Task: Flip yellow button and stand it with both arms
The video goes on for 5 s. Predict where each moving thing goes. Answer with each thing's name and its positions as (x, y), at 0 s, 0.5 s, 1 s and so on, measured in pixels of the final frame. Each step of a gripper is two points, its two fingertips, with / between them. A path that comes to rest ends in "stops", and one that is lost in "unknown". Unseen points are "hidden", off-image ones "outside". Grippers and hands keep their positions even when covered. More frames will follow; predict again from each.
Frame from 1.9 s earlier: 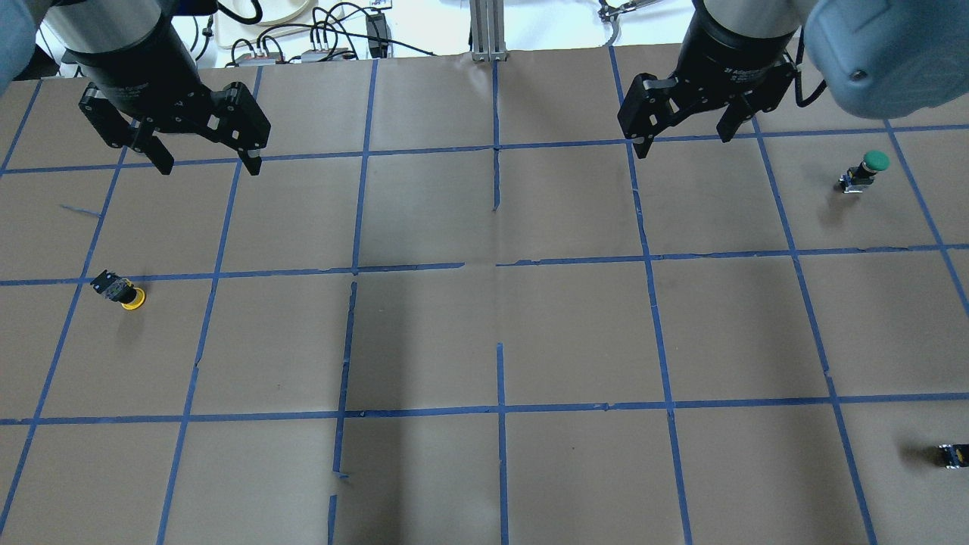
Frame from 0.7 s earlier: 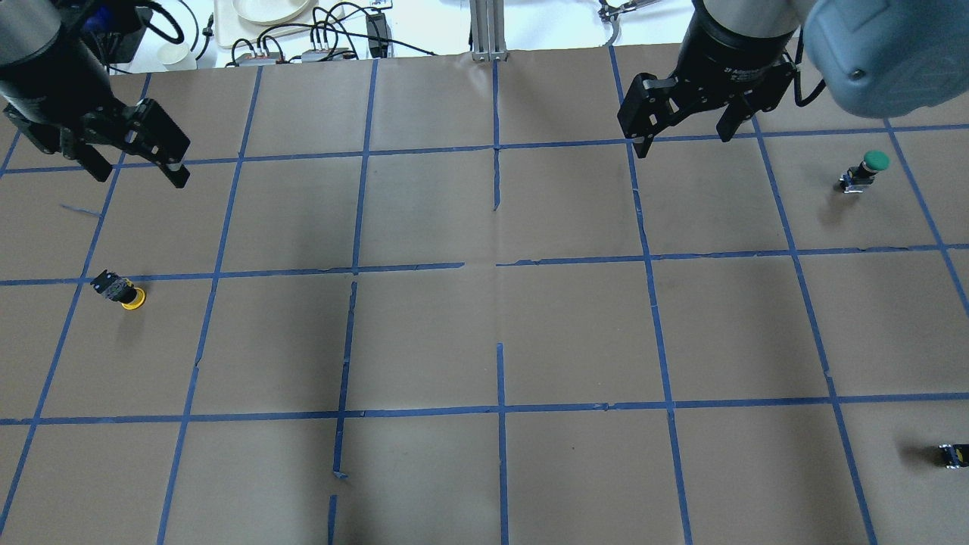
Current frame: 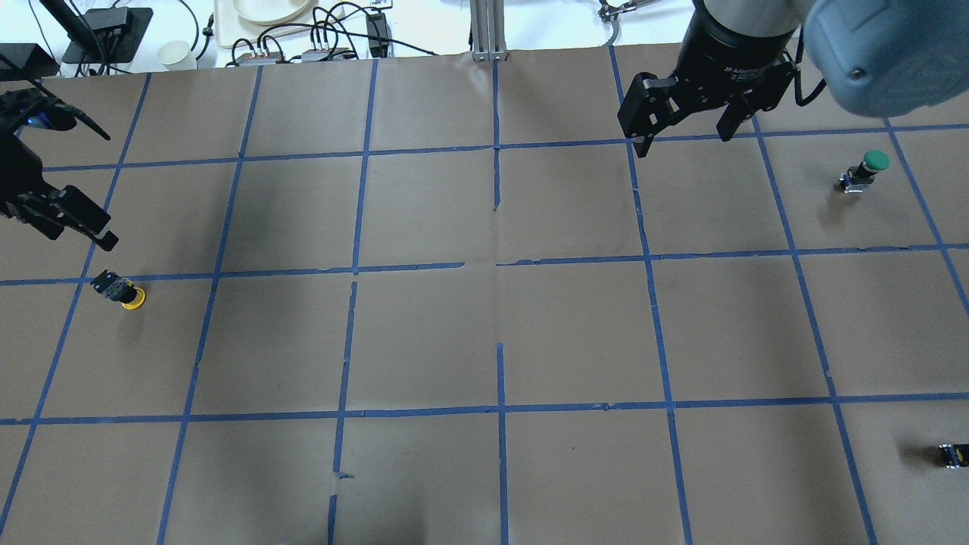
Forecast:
yellow push button: (120, 291) (120, 291) (120, 291) (120, 291) (120, 291) (120, 290) (133, 274) (232, 241) (361, 203) (444, 158) (494, 132)
robot's left gripper: (56, 233)/(108, 243) (47, 246)/(89, 268) (65, 262)/(100, 289) (81, 268)/(113, 295) (90, 272)/(118, 297) (99, 275)/(114, 289) (103, 264)/(115, 275) (209, 229)/(222, 238) (345, 194)/(360, 197) (422, 158)/(435, 149) (473, 139)/(479, 117)

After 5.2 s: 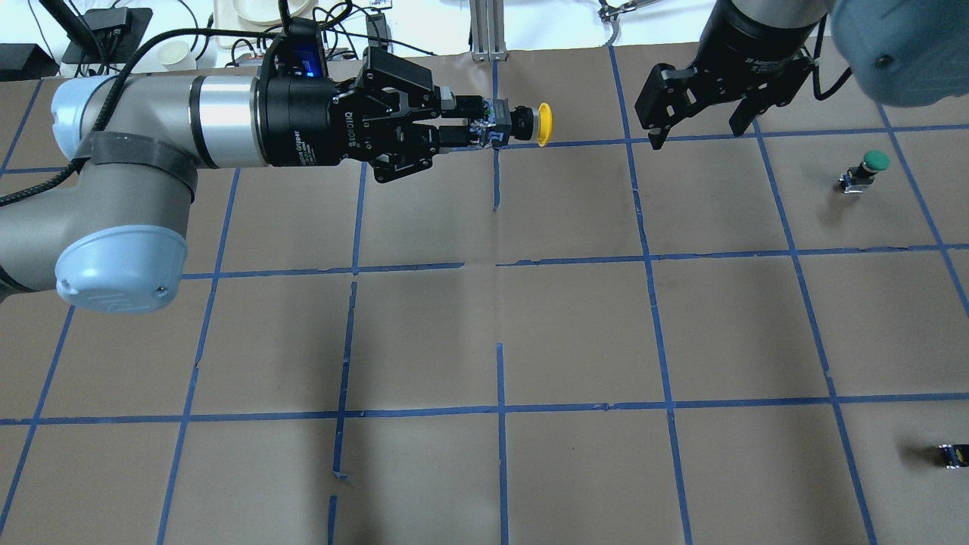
yellow push button: (510, 124) (527, 116) (531, 114) (530, 109) (529, 104) stops
robot's left gripper: (484, 137)/(488, 112) (501, 132)/(502, 105) (503, 128)/(505, 101) (501, 120)/(503, 92) stops
robot's right gripper: (658, 141)/(733, 130) (722, 89)/(784, 112) (774, 63)/(804, 132) (763, 27)/(770, 126) (707, 5)/(710, 105) (618, 24)/(628, 116) (568, 30)/(585, 114) (540, 17)/(552, 109) (550, 4)/(553, 104) (547, 37)/(554, 133) (542, 42)/(550, 133)

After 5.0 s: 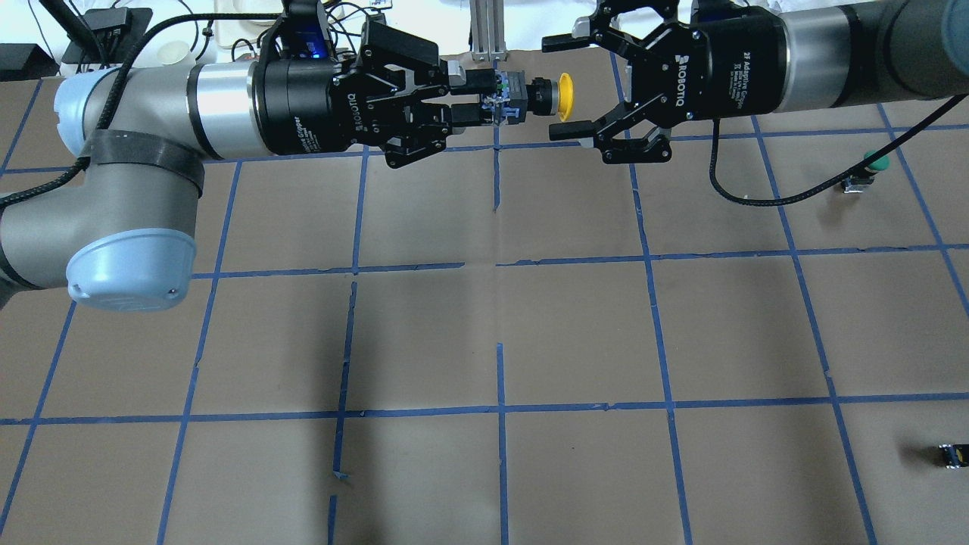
yellow push button: (527, 97) (527, 100) (532, 120) (538, 144) (616, 240) (762, 267) (827, 272) (874, 274) (909, 278) (907, 290) (904, 302)
robot's left gripper: (500, 114)/(501, 87) (500, 116)/(501, 88) (496, 120)/(498, 79) (435, 111)/(427, 24) (380, 108)/(377, 28) (358, 162)/(381, 100) (339, 187)/(385, 143) (294, 209)/(361, 188) (225, 188)/(299, 186) (217, 181)/(291, 184) (211, 178)/(286, 182)
robot's right gripper: (542, 44)/(549, 132) (534, 73)/(539, 122) (534, 74)/(539, 119) (538, 101)/(547, 142) (609, 218)/(631, 234) (751, 251)/(773, 249) (862, 268)/(877, 252) (903, 264)/(912, 241) (913, 283)/(919, 260) (913, 299)/(920, 277) (905, 309)/(912, 287)

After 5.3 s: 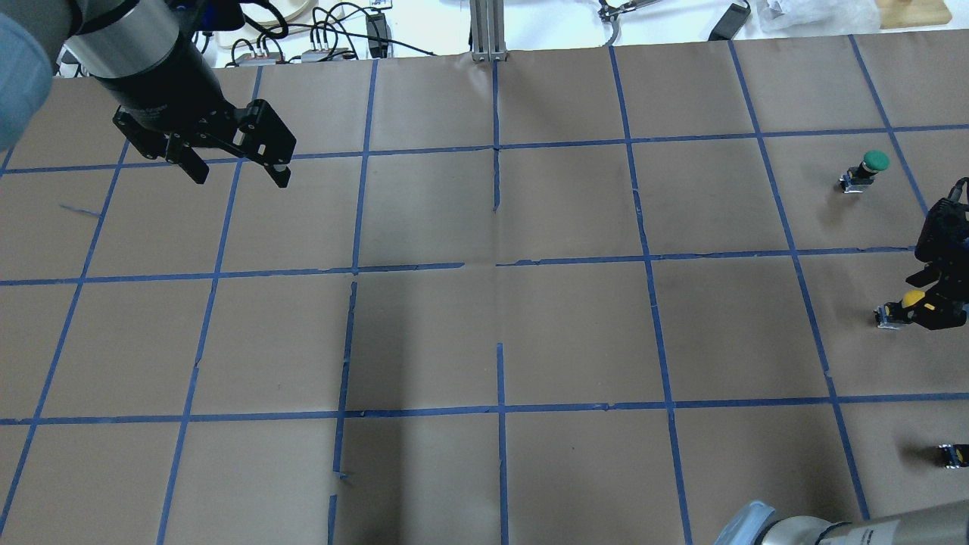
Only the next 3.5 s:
robot's left gripper: (208, 178)/(283, 181) (196, 179)/(272, 184) (190, 168)/(267, 172) stops
robot's right gripper: (903, 315)/(914, 284) (909, 310)/(935, 266) (904, 241)/(944, 207) (879, 166)/(940, 148) (752, 155)/(831, 149) (663, 171)/(745, 170) (657, 174)/(739, 169) (652, 145)/(733, 142)

